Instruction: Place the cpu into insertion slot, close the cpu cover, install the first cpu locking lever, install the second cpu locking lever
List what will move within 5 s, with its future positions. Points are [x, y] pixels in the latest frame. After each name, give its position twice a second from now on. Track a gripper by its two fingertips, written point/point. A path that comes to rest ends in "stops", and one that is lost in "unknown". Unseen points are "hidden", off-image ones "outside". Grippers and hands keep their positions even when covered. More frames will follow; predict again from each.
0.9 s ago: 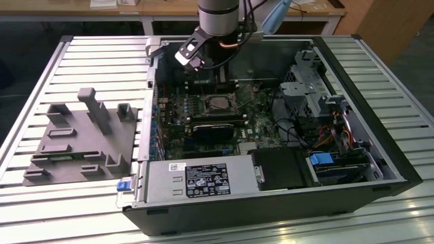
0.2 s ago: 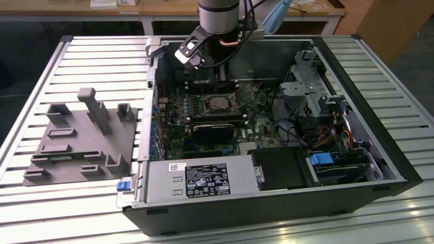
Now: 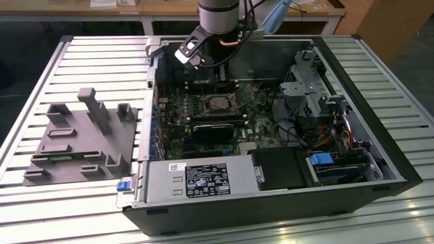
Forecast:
gripper: [221, 94]/[221, 94] [221, 94]/[221, 94] [221, 93]/[221, 93] [221, 92]/[221, 92] [221, 91]/[221, 91] [222, 91]/[222, 91] [225, 91]/[225, 91] [228, 91]/[228, 91] [231, 91]/[231, 91] [234, 90]/[234, 90] [237, 90]/[237, 90]

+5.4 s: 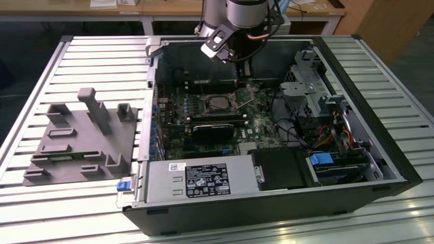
gripper: [240, 90]/[240, 90] [247, 90]/[247, 90] [254, 90]/[254, 89] [259, 90]/[259, 90] [259, 92]/[259, 92] [259, 94]/[259, 94] [258, 95]/[258, 95] [258, 96]/[258, 95] [253, 96]/[253, 96] [250, 96]/[250, 96] [249, 96]/[249, 96]

